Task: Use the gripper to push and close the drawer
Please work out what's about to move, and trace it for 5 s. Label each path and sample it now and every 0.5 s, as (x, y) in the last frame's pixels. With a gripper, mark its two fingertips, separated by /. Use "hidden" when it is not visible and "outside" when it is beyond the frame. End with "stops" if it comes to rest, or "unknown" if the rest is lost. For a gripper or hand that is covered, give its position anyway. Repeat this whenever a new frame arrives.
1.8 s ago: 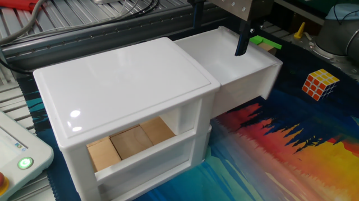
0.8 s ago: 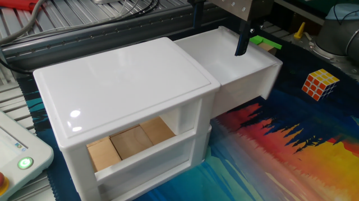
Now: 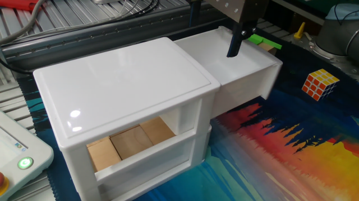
robot gripper: (192, 27)/(231, 56) (192, 26)/(228, 56) (192, 26)/(228, 57) (197, 27)/(229, 59) (192, 37)/(230, 67) (183, 40)/(231, 65) (182, 27)/(225, 54) (188, 20)/(225, 48) (196, 19)/(234, 47) (200, 18)/(240, 46) (207, 21)/(248, 47)

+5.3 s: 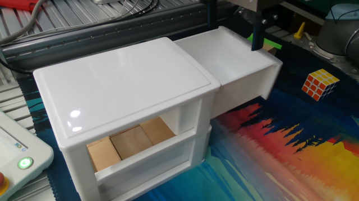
robot gripper: (212, 26)/(256, 50) (214, 31)/(258, 53) (213, 30)/(255, 53) (210, 27)/(250, 52) (207, 29)/(245, 54) (201, 32)/(237, 56) (200, 30)/(235, 55) (210, 21)/(247, 45) (225, 14)/(262, 35) (234, 19)/(272, 41) (236, 31)/(273, 56)

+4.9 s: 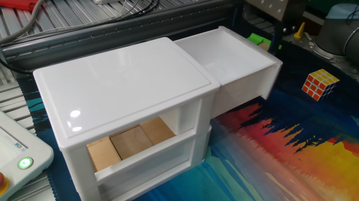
white plastic drawer: (210, 75) (212, 77) (208, 77) (207, 77) (206, 77) (203, 78) (200, 80) (196, 81) (192, 83) (186, 85) (179, 88)
robot gripper: (236, 30)/(272, 54) (238, 37)/(276, 62) (236, 38)/(275, 64) (233, 38)/(272, 63) (226, 39)/(265, 65) (224, 40)/(263, 66) (222, 41)/(261, 68) (218, 43)/(257, 70) (214, 45)/(252, 72) (209, 46)/(248, 74) (204, 47)/(243, 76)

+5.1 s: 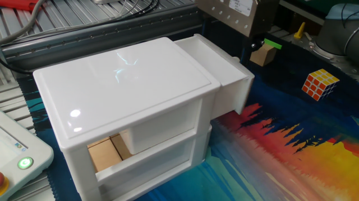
white plastic drawer: (178, 88) (171, 91) (165, 93) (157, 96) (150, 99) (144, 102) (140, 103) (138, 104) (135, 105) stops
robot gripper: (203, 47)/(242, 76) (198, 51)/(237, 80) (193, 53)/(232, 83) (187, 54)/(226, 85) (182, 56)/(221, 87) (179, 58)/(218, 90) (177, 59)/(215, 92) (175, 60)/(213, 93) (173, 62)/(211, 95) (179, 58)/(215, 90) (187, 51)/(225, 81)

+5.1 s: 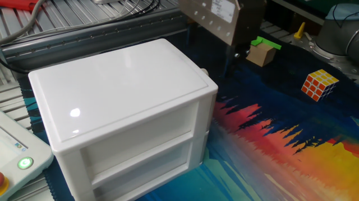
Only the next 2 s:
robot gripper: (189, 50)/(227, 79) (200, 40)/(237, 68) (205, 40)/(242, 68) (211, 41)/(248, 69) (215, 41)/(252, 69)

